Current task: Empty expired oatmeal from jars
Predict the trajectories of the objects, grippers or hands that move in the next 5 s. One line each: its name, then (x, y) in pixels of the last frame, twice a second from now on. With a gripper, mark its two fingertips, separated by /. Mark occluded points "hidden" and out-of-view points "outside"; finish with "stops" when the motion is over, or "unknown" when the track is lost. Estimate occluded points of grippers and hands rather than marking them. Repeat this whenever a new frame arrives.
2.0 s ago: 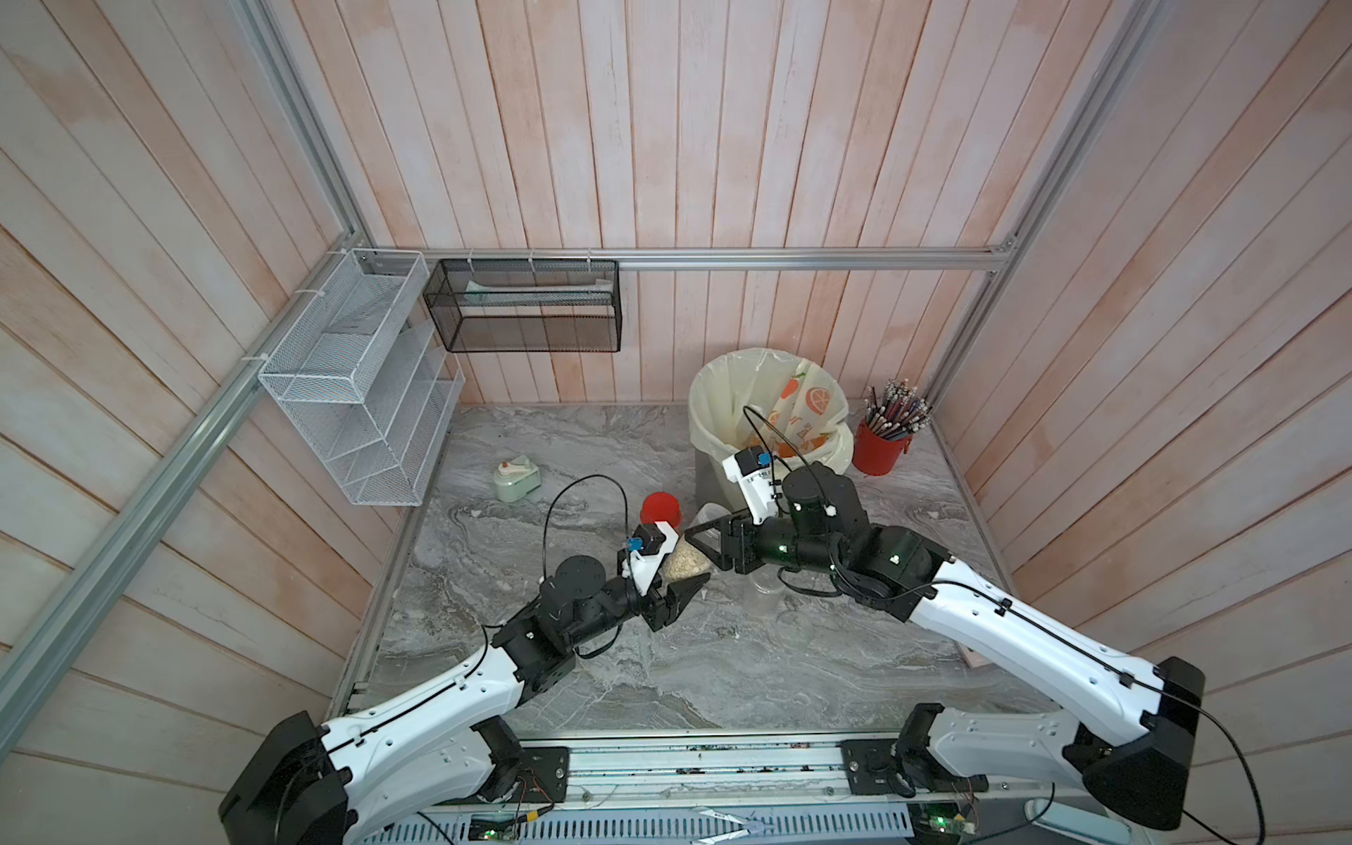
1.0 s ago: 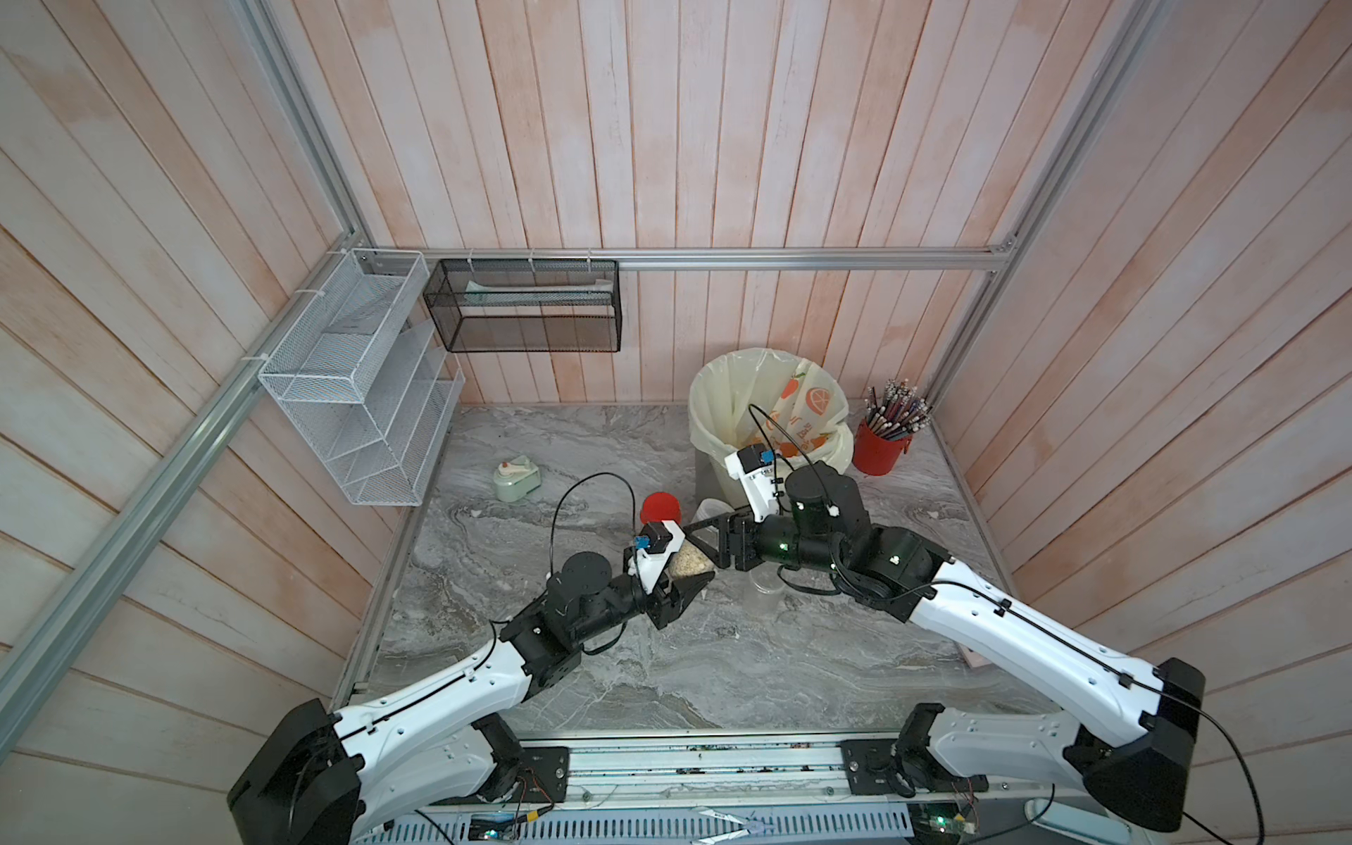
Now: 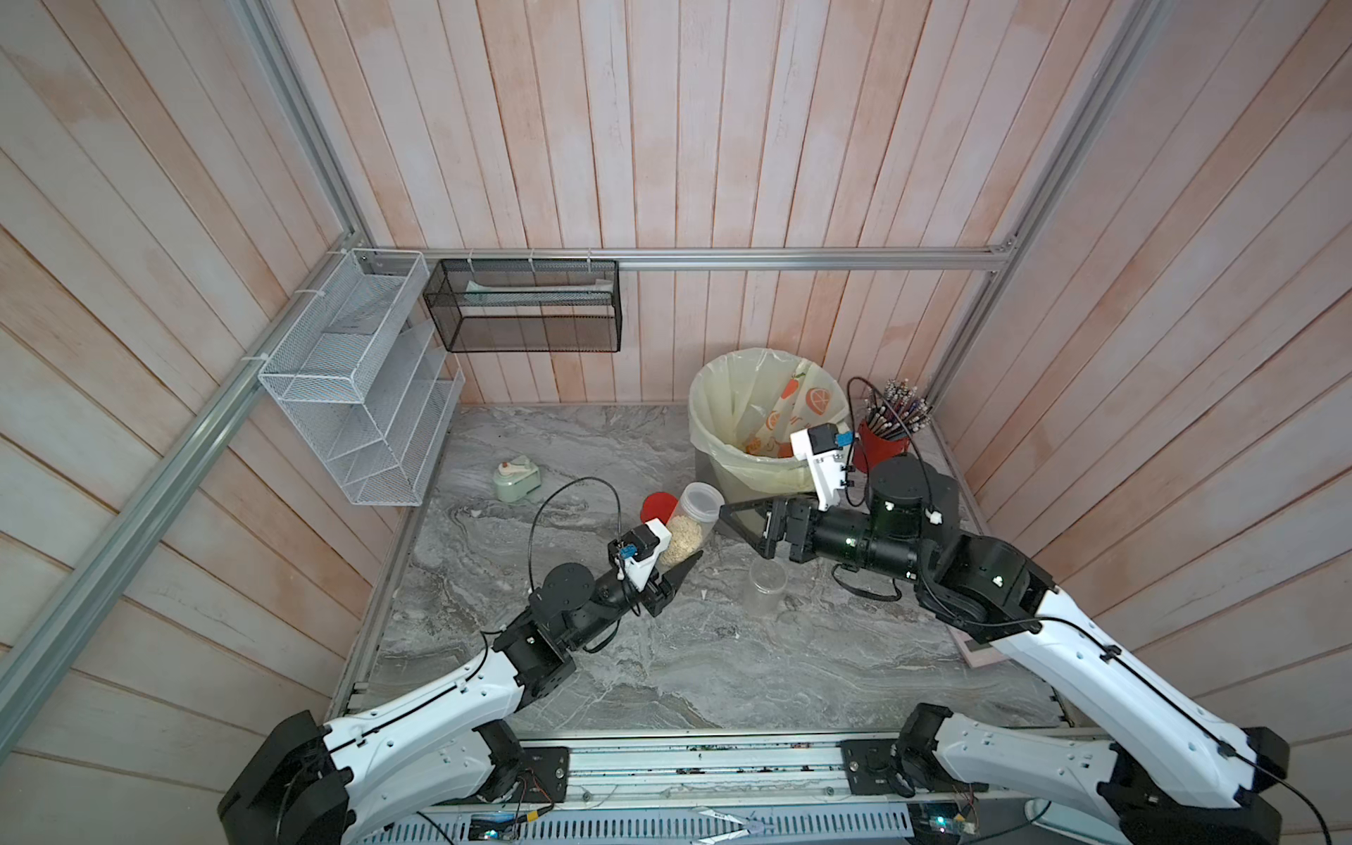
clear oatmeal jar: (687, 526) (699, 539) (699, 539) (699, 540) (703, 549) (706, 568) (706, 566) (691, 546) (682, 535) stops
translucent jar lid: (701, 501) (720, 518) (720, 518) (720, 519) (720, 526) (720, 549) (720, 547) (705, 527) (698, 515) stops
robot's left gripper: (677, 526)/(700, 552) (684, 532)/(707, 559) (684, 533)/(706, 560) (684, 533)/(706, 560) (697, 548)/(716, 577) (703, 568)/(719, 599) (703, 567)/(718, 599) (689, 550)/(707, 580) (673, 528)/(696, 553) stops
robot's right gripper: (722, 510)/(756, 506) (717, 493)/(751, 498) (702, 515)/(737, 515) (707, 521)/(732, 519) (709, 537)/(728, 520) (713, 568)/(719, 535) (713, 575)/(717, 522) (735, 563)/(749, 501) (715, 492)/(748, 479) (683, 508)/(722, 502) (683, 517)/(715, 511)

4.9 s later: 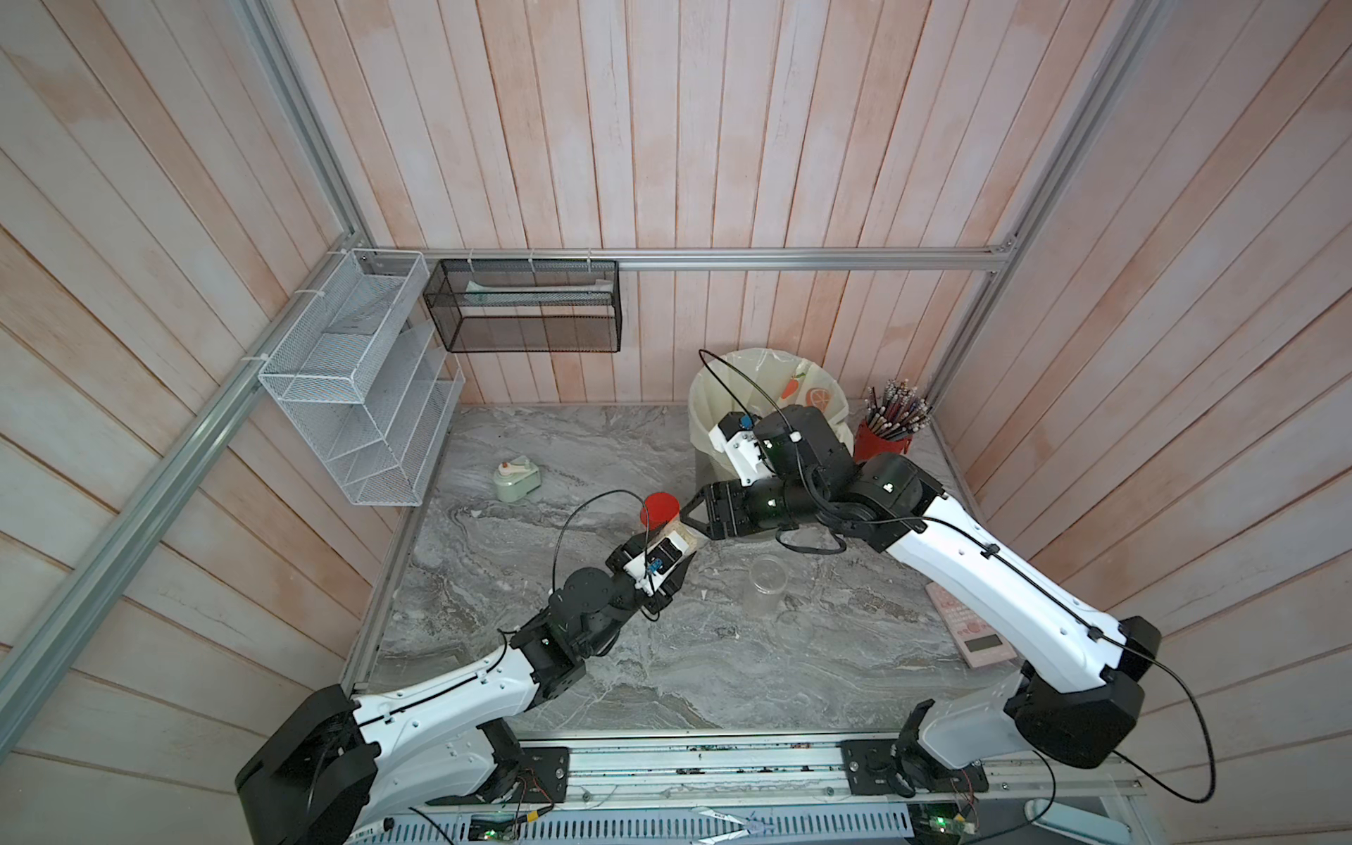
translucent jar lid: (703, 515) (703, 515) (706, 532) (703, 541) (701, 542) (703, 524) stops
robot's left gripper: (670, 526)/(693, 551) (673, 527)/(695, 552) (693, 555)/(712, 584) (694, 567)/(711, 596) (695, 560)/(712, 590) (680, 537)/(702, 564) (677, 522)/(699, 546) (677, 522)/(699, 546) (677, 522)/(699, 545) (676, 521)/(699, 545) (677, 533)/(698, 559)
robot's right gripper: (682, 516)/(716, 510) (686, 522)/(712, 512) (695, 554)/(707, 525) (693, 568)/(698, 536) (702, 581)/(711, 526) (740, 518)/(771, 485) (703, 503)/(745, 502) (696, 505)/(737, 505) (689, 510)/(729, 507) (689, 514)/(724, 509) (685, 526)/(710, 512)

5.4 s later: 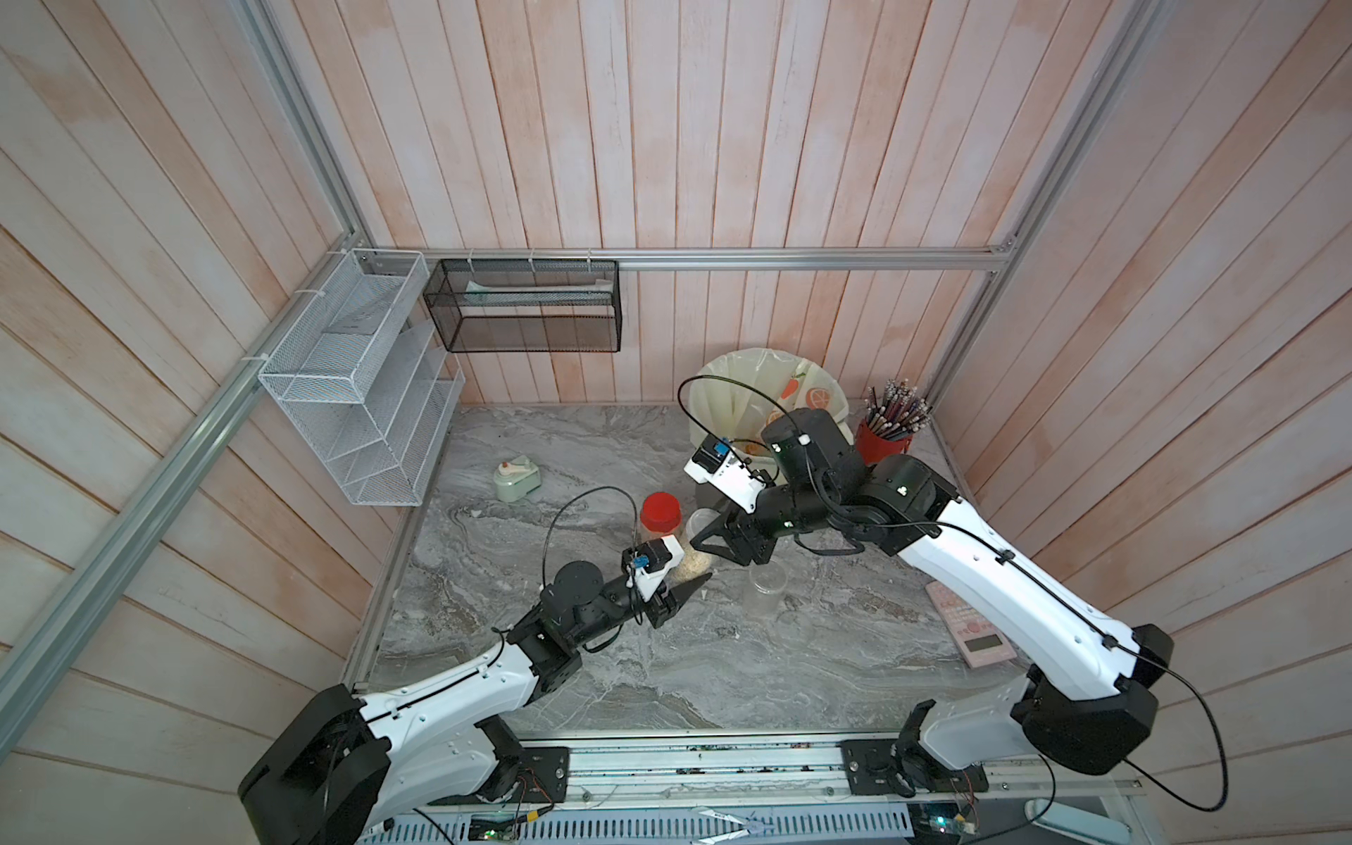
robot's right gripper: (693, 545)/(707, 518) (703, 555)/(708, 524) (702, 558)/(705, 515) (714, 562)/(724, 502) (719, 508)/(750, 485) (682, 505)/(725, 499) (681, 516)/(722, 510) (683, 522)/(722, 516) (683, 523)/(717, 516) (683, 526)/(711, 518) (693, 539)/(716, 525)

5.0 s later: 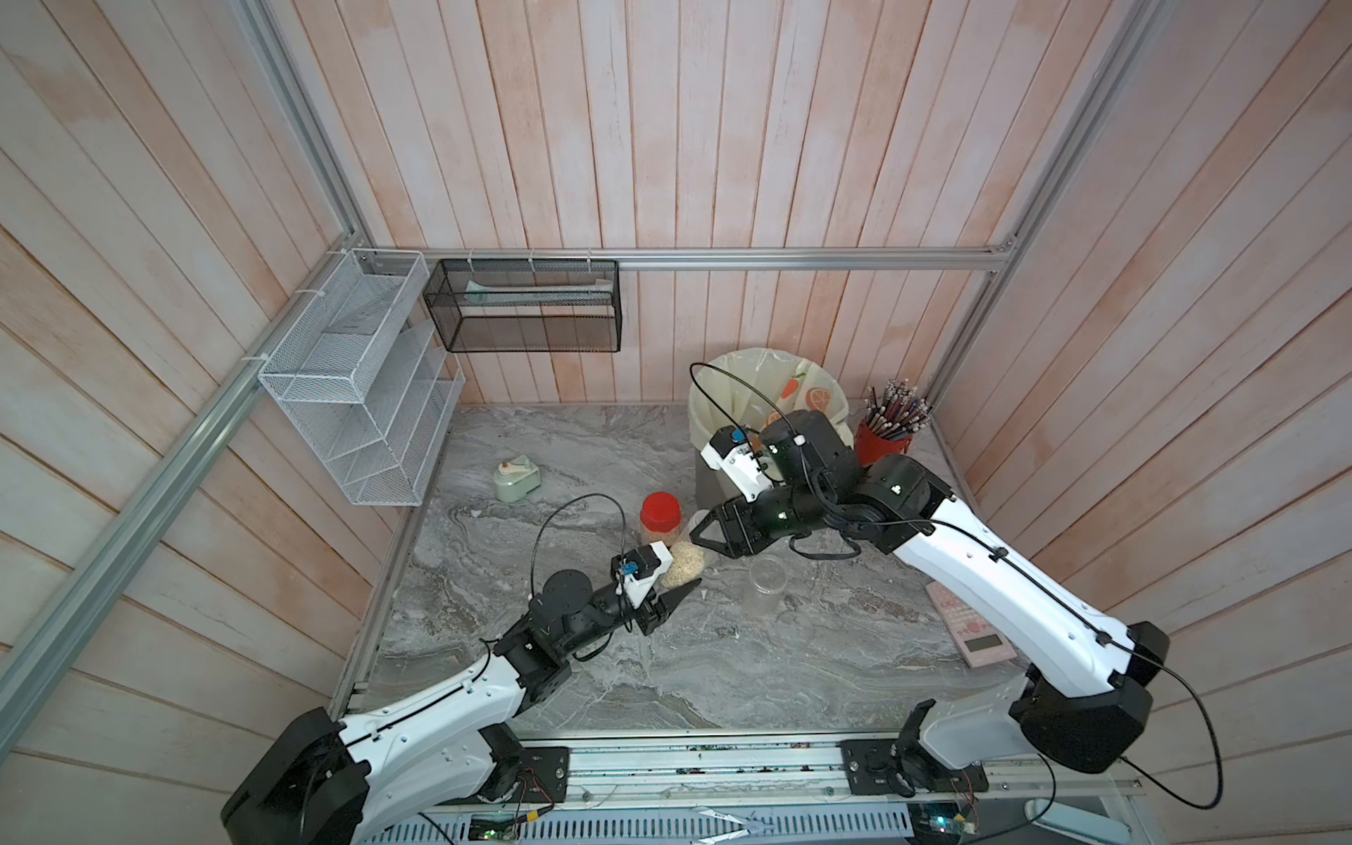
translucent jar lid: (706, 526) (706, 525) (706, 526) (702, 525) (700, 526) (701, 531) (700, 536) (698, 541) (695, 545) (696, 560) (712, 649)
robot's right gripper: (692, 538)/(715, 525) (697, 547)/(710, 521) (704, 550)/(703, 516) (700, 545)/(693, 510) (699, 550)/(691, 516) (700, 554)/(693, 520) (702, 559)/(696, 526) (703, 568)/(699, 533) (707, 571)/(704, 524) (716, 537)/(725, 483) (719, 531)/(747, 518)

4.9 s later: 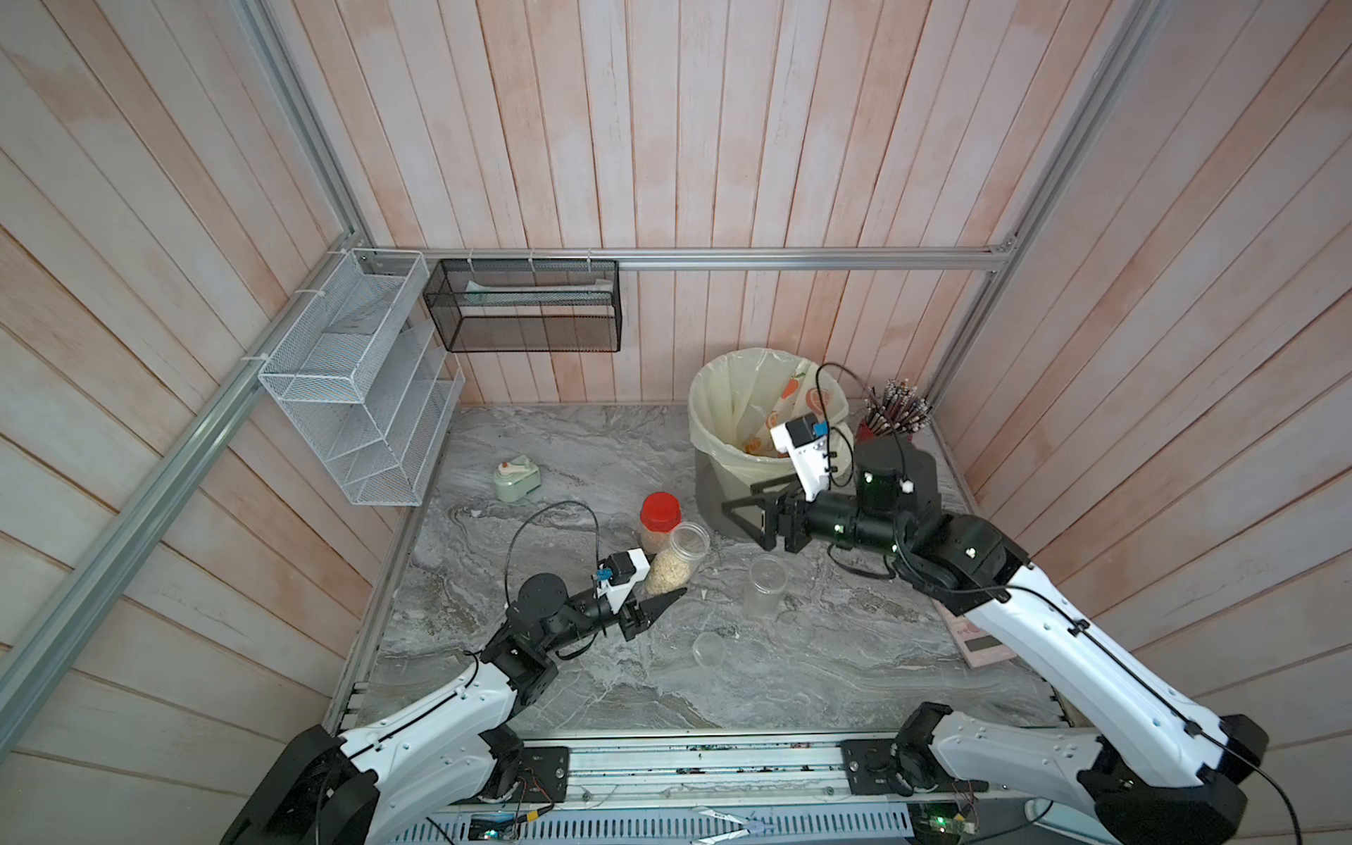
clear oatmeal jar: (676, 560) (661, 572) (648, 571) (636, 560) (627, 507) (653, 468) (679, 428) (703, 410) (719, 403) (728, 401) (730, 401)
translucent jar lid: (716, 642) (687, 693) (655, 705) (621, 713) (581, 706) (544, 683) (508, 659) stops
robot's left gripper: (670, 559)/(685, 589) (651, 577)/(669, 602) (637, 571)/(657, 594) (630, 575)/(652, 593) (620, 523)/(646, 534) (631, 494)/(658, 506) (658, 446)/(686, 462) (687, 426)/(712, 446) (700, 403)/(721, 426) (709, 402)/(729, 426) (713, 404)/(732, 428)
robot's right gripper: (723, 507)/(751, 491) (713, 605)/(746, 602) (713, 638)/(739, 637) (708, 652)/(730, 650) (706, 650)/(729, 648) (711, 619)/(736, 615) (759, 528)/(783, 529) (778, 436)/(798, 445) (758, 388)/(776, 403) (747, 366)/(761, 384) (734, 368)/(745, 385)

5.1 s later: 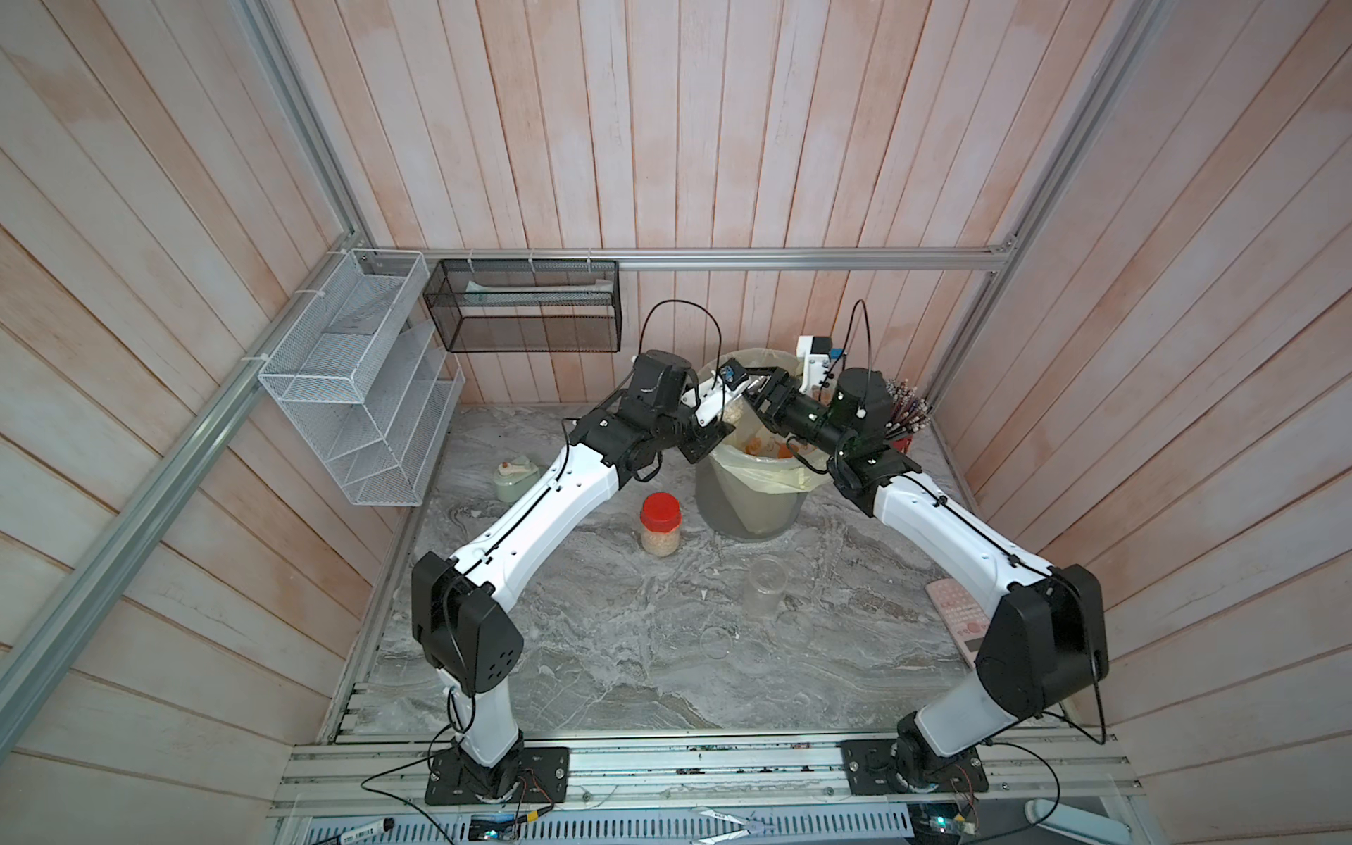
robot's left gripper: (713, 405)/(732, 429) (716, 402)/(735, 426) (707, 392)/(740, 428) (686, 409)/(736, 435) (692, 420)/(736, 411) (702, 421)/(730, 389) (708, 427)/(722, 382) (713, 416)/(719, 367) (718, 405)/(724, 359) (720, 396)/(724, 356) (722, 389)/(724, 362)

